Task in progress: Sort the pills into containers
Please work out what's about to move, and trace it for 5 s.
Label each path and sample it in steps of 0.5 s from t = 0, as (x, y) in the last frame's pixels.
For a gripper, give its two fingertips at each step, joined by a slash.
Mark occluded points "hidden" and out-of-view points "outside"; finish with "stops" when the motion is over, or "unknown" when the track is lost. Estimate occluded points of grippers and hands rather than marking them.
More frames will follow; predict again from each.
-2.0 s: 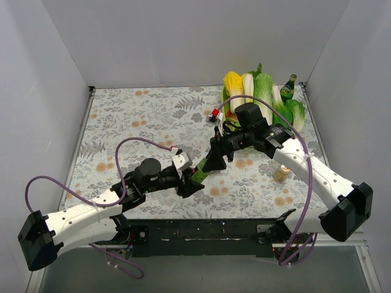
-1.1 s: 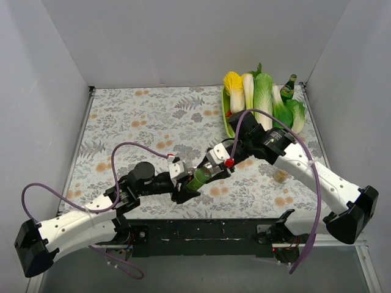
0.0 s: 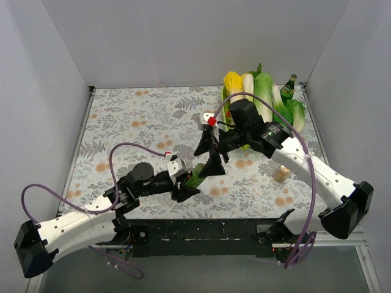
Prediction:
green pill bottle: (195, 177) (195, 173) (196, 177) (197, 180) (196, 183) (195, 186) (192, 181) (188, 174) (179, 169) (171, 165) (169, 134)
green bottle cap: (200, 168) (200, 164) (201, 169) (203, 173) (207, 171) (212, 163) hidden hidden hidden (257, 173) (257, 173)
robot's left gripper: (196, 179)/(201, 190) (194, 175)/(199, 186) (194, 175)/(199, 186) (196, 178)/(200, 190) (197, 185)/(200, 197) (196, 188)/(198, 200) (193, 181)/(197, 192) (191, 179)/(197, 188) (189, 176)/(194, 185) (189, 131)/(197, 144) (190, 142)/(197, 154)
robot's right gripper: (198, 175)/(194, 155) (195, 171)/(205, 162) (196, 171)/(201, 167) (202, 179)/(197, 167) (207, 184)/(196, 172) (209, 183)/(200, 169) (242, 174)/(244, 166) (255, 175)/(261, 168) (250, 168)/(259, 154) (243, 162)/(252, 146) (243, 163)/(252, 148)

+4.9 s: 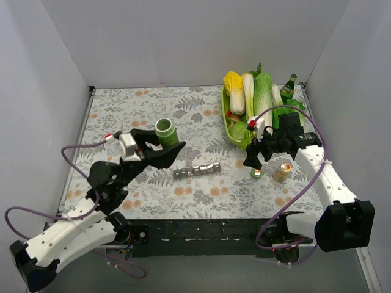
green pill bottle: (167, 134) (176, 134) (182, 142) (179, 165) (184, 174) (185, 178) (186, 176) (179, 171) (173, 168) (173, 171) (179, 173)
robot's left gripper: (178, 131)/(187, 143) (174, 132)/(181, 137) (192, 147)/(197, 159) (184, 166)/(188, 177) (188, 184)/(194, 191) (184, 186)/(191, 191) (185, 182)/(191, 189) (179, 174)/(184, 185) (168, 168)/(173, 178) (168, 172)/(172, 182) (174, 178)/(177, 188)
robot's right gripper: (243, 163)/(252, 148) (244, 163)/(253, 148) (243, 163)/(252, 149) (243, 167)/(252, 152) (243, 166)/(252, 151) (243, 170)/(251, 155) (242, 180)/(243, 162) (219, 179)/(211, 161) (214, 177)/(209, 162) (212, 173)/(211, 165) (224, 174)/(225, 166)

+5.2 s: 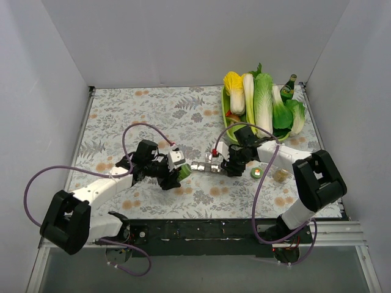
green pill bottle: (181, 173) (191, 174) (195, 172) (198, 170) (201, 167) hidden hidden hidden hidden hidden hidden
grey weekly pill organizer: (206, 167) (215, 169) (219, 170) stops
robot's left gripper: (178, 176)/(181, 185) (186, 178)/(189, 187) (190, 174)/(193, 182) (188, 174)/(193, 183) (191, 173)/(195, 182) (191, 172)/(196, 182) (192, 171)/(196, 181) (192, 171)/(196, 181) (192, 171)/(196, 181) (192, 169)/(197, 178) (193, 167)/(197, 177)
robot's right gripper: (228, 175)/(229, 167) (230, 178)/(233, 161) (245, 165)/(250, 148) (249, 164)/(254, 147) stops

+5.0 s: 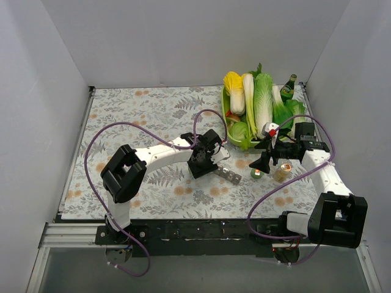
green pill bottle: hidden hidden (191, 164) (182, 167) (179, 173) (181, 178) (187, 179) (191, 179) (193, 177) stops
robot's left gripper: (193, 167)/(197, 177) (193, 166)/(198, 176) (184, 164)/(189, 175) (176, 166)/(182, 177) (174, 172)/(179, 183) (175, 177)/(180, 189) (184, 180)/(188, 191) (189, 179)/(193, 190) (190, 178)/(194, 189) (189, 169)/(197, 189) (189, 167)/(198, 188)
robot's right gripper: (249, 164)/(255, 147) (248, 168)/(253, 149) (232, 181)/(230, 161) (227, 183)/(227, 166) (226, 180)/(226, 171) (229, 183)/(225, 166) (216, 174)/(206, 152) (201, 189)/(188, 170) (194, 184)/(187, 172) (197, 182)/(190, 170) (199, 179)/(193, 167)

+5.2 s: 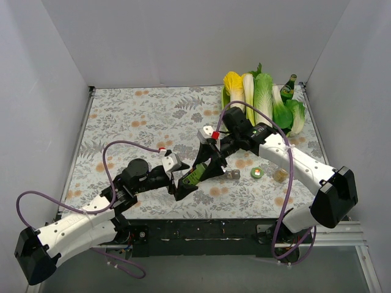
robot's left gripper: (190, 167)/(198, 187) (194, 173)/(198, 184) (194, 173)/(198, 184) (191, 175)/(196, 186) (187, 177)/(190, 188) (189, 180)/(192, 190) (193, 176)/(196, 185) stops
robot's right gripper: (199, 179)/(192, 167) (198, 178)/(192, 166) (199, 180)/(192, 166) (206, 164)/(197, 143) (232, 162)/(232, 144) (238, 165)/(240, 147) stops

